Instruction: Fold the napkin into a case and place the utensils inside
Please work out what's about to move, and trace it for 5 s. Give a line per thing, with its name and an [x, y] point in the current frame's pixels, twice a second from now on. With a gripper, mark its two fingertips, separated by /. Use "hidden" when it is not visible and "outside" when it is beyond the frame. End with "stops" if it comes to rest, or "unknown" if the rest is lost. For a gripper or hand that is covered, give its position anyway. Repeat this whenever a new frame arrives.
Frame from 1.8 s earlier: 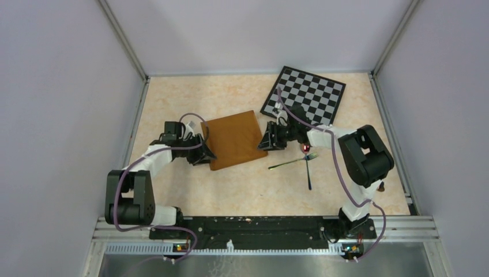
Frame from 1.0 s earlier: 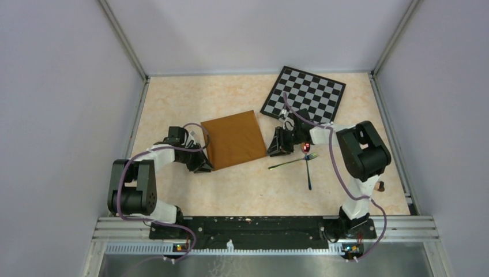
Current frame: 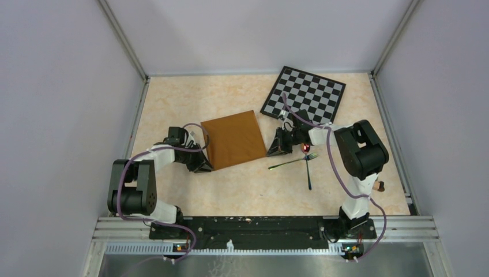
robot's right gripper: [267, 155]/[267, 155] [260, 151]/[260, 151] [227, 137]/[227, 137] [212, 132]/[212, 132] [208, 126]/[208, 126] [206, 125]/[206, 125] [206, 125]/[206, 125] [205, 125]/[205, 125] [208, 124]/[216, 126] [218, 138]/[220, 138] [225, 130]/[227, 131]

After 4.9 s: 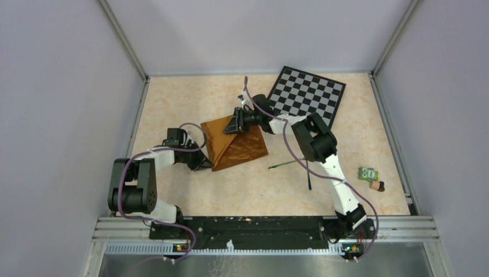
robot's left gripper: [213, 166]/[213, 166] [213, 166]/[214, 166] [211, 168]/[216, 164] [192, 134]/[203, 125] [203, 130]/[211, 125] [199, 132]/[208, 128] [193, 129]/[204, 124] [194, 135]/[203, 132] [200, 132]/[200, 132] [208, 136]/[208, 136] [208, 139]/[208, 139]
robot's right gripper: [223, 132]/[226, 133] [231, 118]/[234, 119] [231, 109]/[239, 112] [224, 134]/[233, 132] [227, 152]/[236, 148] [223, 159]/[234, 153] [224, 160]/[234, 154] [225, 161]/[235, 155] [216, 170]/[226, 159] [209, 165]/[216, 158] [215, 168]/[221, 162]

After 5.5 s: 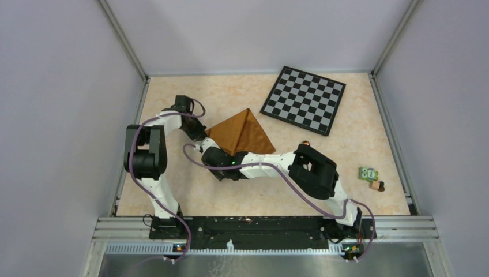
robot's left gripper: [208, 139]/[208, 139] [208, 139]/[208, 139] [208, 139]/[208, 139] [208, 139]/[208, 139] [204, 141]/[213, 135] [202, 162]/[212, 148] [220, 168]/[225, 156] [225, 160]/[225, 159] stops
robot's right gripper: [219, 171]/[225, 165] [222, 165]/[222, 164] [224, 164]/[224, 164] [225, 163]/[225, 163] [225, 163]/[225, 163] [223, 162]/[223, 161] [223, 161]/[223, 161] [223, 163]/[226, 160] [218, 168]/[226, 157] [225, 168]/[231, 159] [219, 171]/[224, 162]

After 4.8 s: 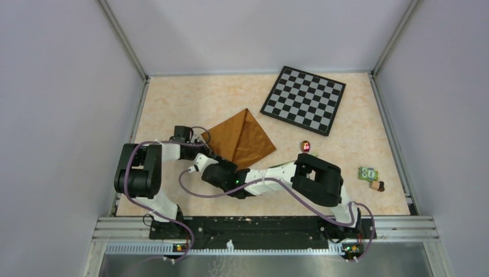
brown cloth napkin: [238, 141] [238, 141] [238, 140] [237, 140] [237, 140] [231, 142] [169, 165] [175, 167] [204, 162] [206, 162] [209, 161]
robot's left gripper: [225, 161]/[225, 161] [224, 162]/[224, 162] [209, 160]/[216, 146] [209, 155]/[214, 142] [210, 147]/[212, 139] [207, 143]/[207, 143] [147, 137]/[147, 137] [188, 142]/[188, 142] [215, 124]/[220, 122] [209, 117]/[227, 114] [184, 144]/[202, 137]
robot's right gripper: [220, 172]/[226, 162] [224, 168]/[227, 164] [228, 164]/[228, 164] [225, 155]/[225, 155] [226, 156]/[226, 156] [224, 158]/[224, 158] [168, 171]/[168, 171] [206, 166]/[206, 166] [233, 164]/[233, 164] [241, 165]/[249, 162] [237, 166]/[241, 165]

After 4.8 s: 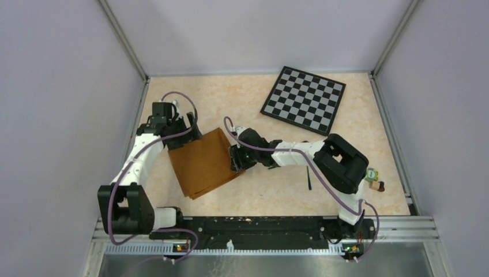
brown cloth napkin: [206, 162] [215, 160] [223, 157] [231, 155] stops
robot's left gripper: [184, 144]/[202, 137] [194, 147]/[209, 139] [201, 146]/[214, 135] [200, 142]/[209, 133] [199, 144]/[210, 134] [193, 140]/[207, 131] [198, 149]/[207, 142] [197, 148]/[207, 141] [178, 136]/[192, 124] [174, 142]/[184, 127] [175, 144]/[185, 130]
robot's right gripper: [232, 168]/[239, 165] [249, 160]/[249, 160] [263, 157]/[269, 155] [244, 146]/[247, 145] [256, 156]/[259, 155] [266, 157]/[270, 156] [266, 156]/[271, 155] [269, 155]/[273, 153] [233, 166]/[247, 153] [218, 187]/[227, 176] [221, 188]/[232, 175]

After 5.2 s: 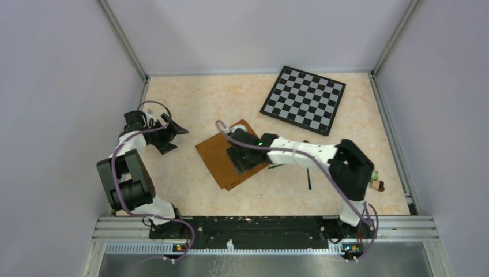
robot's left gripper: [178, 145]/[188, 132] [181, 144]/[192, 131] [182, 144]/[193, 131] [182, 143]/[193, 131] [182, 143]/[193, 131] [182, 143]/[193, 131] [182, 143]/[193, 131] [182, 143]/[193, 131] [182, 143]/[193, 131] [192, 154]/[203, 140] [208, 162]/[214, 146]
robot's right gripper: [239, 169]/[252, 162] [268, 153]/[276, 151] [271, 156]/[274, 155] [272, 156]/[272, 156] [276, 153]/[277, 153] [258, 160]/[273, 151] [226, 187]/[235, 177] [228, 189]/[235, 180] [232, 183]/[232, 183] [237, 178]/[237, 178] [236, 168]/[236, 168]

